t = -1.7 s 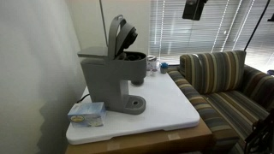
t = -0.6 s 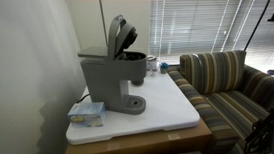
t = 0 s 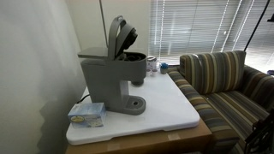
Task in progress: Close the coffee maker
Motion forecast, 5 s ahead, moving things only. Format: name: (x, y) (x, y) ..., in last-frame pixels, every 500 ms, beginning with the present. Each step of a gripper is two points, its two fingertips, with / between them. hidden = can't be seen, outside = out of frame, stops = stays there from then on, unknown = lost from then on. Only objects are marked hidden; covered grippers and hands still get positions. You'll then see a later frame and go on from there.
gray coffee maker lid: (122, 36) (122, 36) (122, 36) (122, 36) (122, 36) (122, 36) (123, 38) (125, 40) (127, 45) stops
gripper: outside outside outside (114, 1)/outside (107, 14)/(104, 14) (110, 19)/(110, 19) (115, 21)/(115, 21) (121, 25)/(121, 25) (138, 31)/(138, 31) (135, 27)/(134, 27) (135, 23)/(135, 23)

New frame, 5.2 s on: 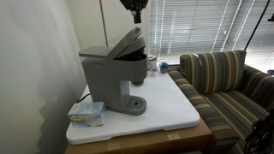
gray coffee maker lid: (127, 44) (128, 46) (128, 47) (128, 47) (128, 47) (128, 47) (129, 49) (129, 51) (129, 51) (131, 52) (133, 52)
gripper: (137, 24)/(137, 24) (142, 29)/(142, 30) (153, 37)/(153, 37) (149, 29)/(149, 29) (139, 19)/(139, 19) (138, 27)/(138, 27) (144, 36)/(143, 36) (144, 39)/(144, 39) (143, 40)/(143, 40) (144, 41)/(144, 41) (148, 42)/(148, 42)

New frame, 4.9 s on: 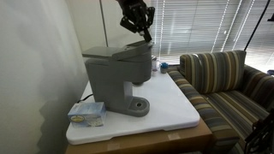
gripper: (148, 42)/(148, 42) (148, 41)/(148, 41) (133, 42)/(133, 42) (126, 49)/(126, 49) (139, 37)/(139, 37) (151, 30)/(151, 30) (150, 39)/(150, 39) (145, 41)/(145, 41) (145, 41)/(145, 41) (146, 37)/(146, 37) (149, 40)/(149, 40)

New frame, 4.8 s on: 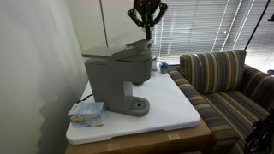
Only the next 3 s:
gripper: (148, 39)/(148, 39) (149, 41)/(149, 41) (151, 54)/(151, 54) (150, 53)/(150, 53) (150, 47)/(150, 48) (161, 30)/(161, 30) (186, 16)/(176, 20)

